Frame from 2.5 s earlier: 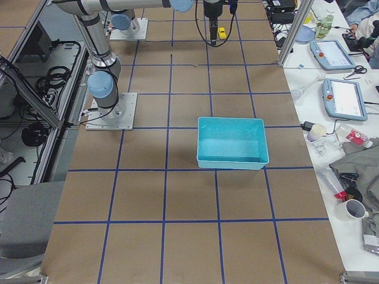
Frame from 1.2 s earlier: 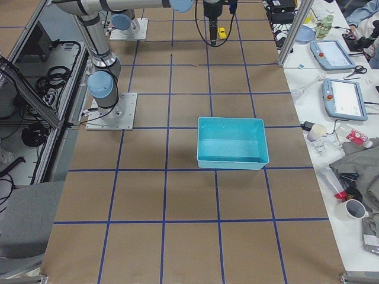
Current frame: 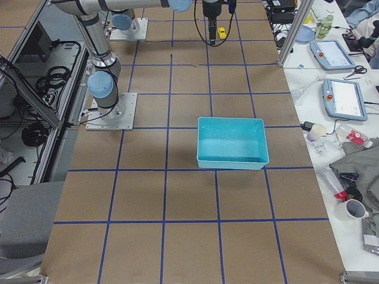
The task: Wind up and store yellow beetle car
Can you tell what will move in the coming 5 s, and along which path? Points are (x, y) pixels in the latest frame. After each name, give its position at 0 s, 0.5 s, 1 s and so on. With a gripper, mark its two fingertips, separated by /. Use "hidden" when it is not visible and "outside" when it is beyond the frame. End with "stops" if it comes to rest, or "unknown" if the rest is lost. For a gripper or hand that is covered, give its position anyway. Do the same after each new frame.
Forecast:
robot's left gripper: outside outside outside outside outside (206, 2)/(218, 5) (214, 14)/(226, 15) (218, 23)/(230, 23) (216, 30)/(228, 30) (215, 31)/(227, 31) (217, 33)/(224, 33)

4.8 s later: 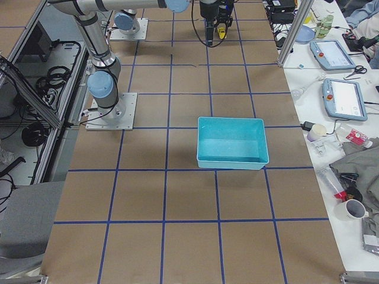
yellow beetle toy car: (221, 33) (222, 36) (223, 39) (224, 41) (224, 40) (224, 40) (224, 38) (224, 36) (223, 33) (222, 31) (222, 28)
robot's left gripper: (216, 33)/(226, 32) (219, 33)/(224, 33) (221, 35)/(227, 35) (220, 44)/(226, 44) (219, 45)/(225, 45) (219, 42)/(225, 42) (221, 38)/(227, 38) (220, 37)/(226, 37) (220, 34)/(225, 34) (219, 32)/(225, 32) (219, 29)/(224, 29)

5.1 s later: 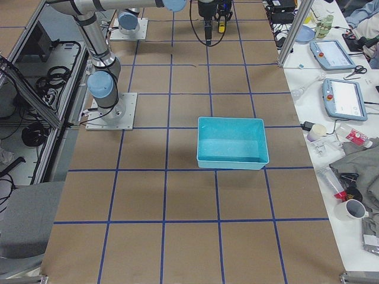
yellow beetle toy car: (221, 27) (222, 35) (223, 43) (226, 63) (228, 80) (228, 82) stops
robot's left gripper: (219, 29)/(224, 29) (219, 26)/(227, 25) (219, 15)/(231, 16) outside/(227, 0) outside outside outside outside outside stops
robot's right gripper: (209, 33)/(209, 45) (209, 33)/(209, 45) (209, 33)/(209, 45) (209, 33)/(208, 45) (208, 33)/(208, 45) (205, 36)/(209, 47) (210, 43)/(221, 53) (222, 61)/(237, 65) (224, 75)/(239, 74) (221, 79)/(235, 79) (222, 83)/(236, 82)

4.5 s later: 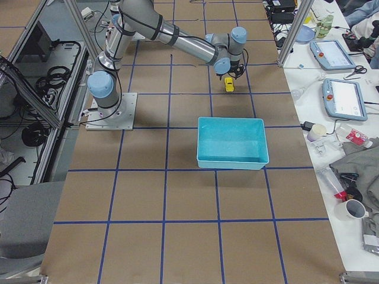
yellow beetle toy car: (229, 85) (229, 84) (230, 83) (231, 92) (233, 112) (236, 131) (236, 142) (234, 144) (232, 146) stops
robot's right gripper: (221, 80)/(235, 79) (222, 83)/(236, 82) (224, 85)/(232, 85) (227, 81)/(235, 82) (234, 93)/(243, 94) (233, 126)/(243, 127) (231, 143)/(240, 144) (229, 145)/(238, 146) (225, 127)/(243, 128) (220, 81)/(237, 86) (215, 48)/(228, 55)

